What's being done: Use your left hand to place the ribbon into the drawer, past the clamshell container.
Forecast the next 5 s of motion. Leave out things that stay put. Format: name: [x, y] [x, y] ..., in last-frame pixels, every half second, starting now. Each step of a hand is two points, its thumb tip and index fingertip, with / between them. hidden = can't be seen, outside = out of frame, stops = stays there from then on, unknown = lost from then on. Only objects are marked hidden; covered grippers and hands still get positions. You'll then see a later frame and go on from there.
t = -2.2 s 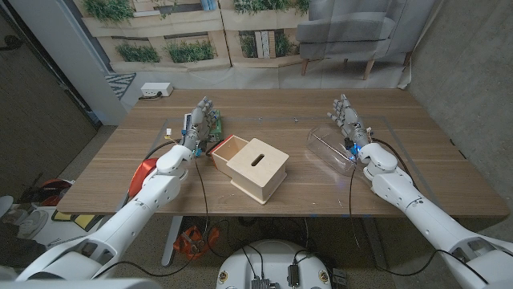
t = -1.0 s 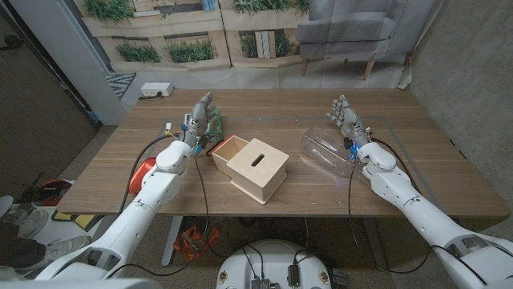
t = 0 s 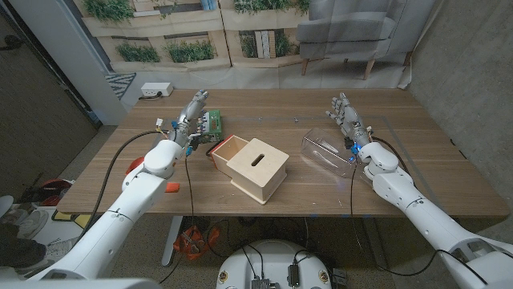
left hand: [207, 93]/[203, 90] [204, 92]/[199, 89] [203, 93]/[195, 88] [198, 95]/[188, 89] [195, 97]/[183, 90] [194, 102]/[178, 92] [194, 109]/[176, 96] [193, 119]/[174, 103] [191, 128]/[172, 109] [189, 137]/[172, 118] [185, 145]/[169, 125]
right hand: [342, 93]/[333, 99] [342, 90]/[333, 96] [341, 88]/[332, 93] [339, 87]/[330, 93] [337, 87]/[328, 93] [336, 87]/[327, 93] [334, 87]/[324, 93] [332, 87]/[322, 94] [329, 88]/[321, 94] [328, 86]/[319, 92] [328, 85]/[318, 90]

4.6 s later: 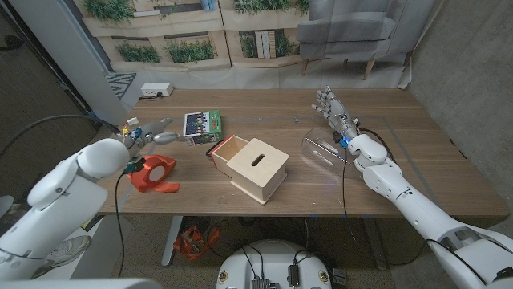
left hand: [188, 139]/[172, 120] [184, 146]/[168, 127] [179, 150]/[162, 132] [176, 153]/[157, 138] [175, 156]/[155, 143] [174, 159]/[156, 146] [175, 164]/[159, 149] [174, 169]/[161, 154] [170, 174]/[160, 158] [164, 178]/[155, 161] [159, 176]/[150, 160]

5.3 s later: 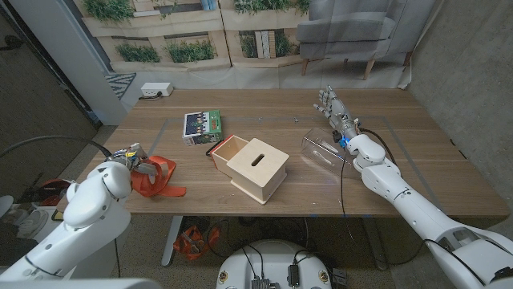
orange ribbon spool: [155, 176] [155, 173] [154, 167] [153, 159] [154, 151] [157, 144] [161, 138] [167, 132] [174, 127] [181, 124] [187, 122]
left hand: [156, 173]/[147, 157] [157, 166]/[147, 152] [158, 158]/[148, 144] [159, 149]/[149, 135] [161, 140]/[150, 125] [164, 132]/[152, 117] [170, 125]/[157, 110] [177, 120]/[163, 103] [185, 115]/[172, 97] [193, 112]/[181, 94] [199, 111]/[190, 92]

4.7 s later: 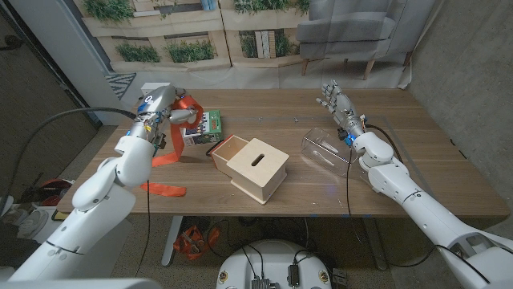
orange ribbon spool: [184, 123] [189, 121] [194, 121] [200, 122] [206, 123] [211, 126] [216, 130] [220, 134] [223, 138] [223, 141] [223, 144]
left hand: [196, 112]/[185, 92] [201, 111]/[193, 91] [206, 111]/[201, 91] [213, 113]/[207, 92] [220, 114]/[214, 94] [225, 117]/[220, 97] [229, 122]/[226, 102] [233, 126]/[231, 106] [236, 131]/[234, 111] [237, 135]/[235, 115] [237, 139]/[235, 119]

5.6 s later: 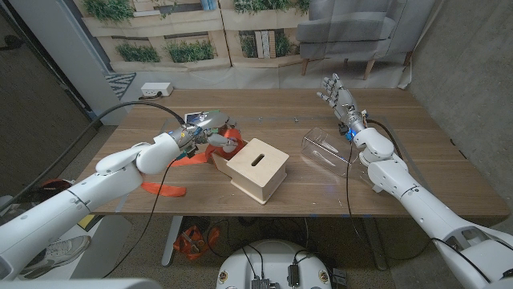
left hand: [236, 144]/[235, 124] [237, 144]/[236, 124] [238, 142]/[237, 124] [238, 141]/[241, 126] [237, 140]/[243, 123] [236, 137]/[241, 116] [238, 135]/[240, 110] [238, 133]/[237, 103] [237, 128]/[233, 96] [235, 122]/[229, 89] [232, 115]/[225, 84]

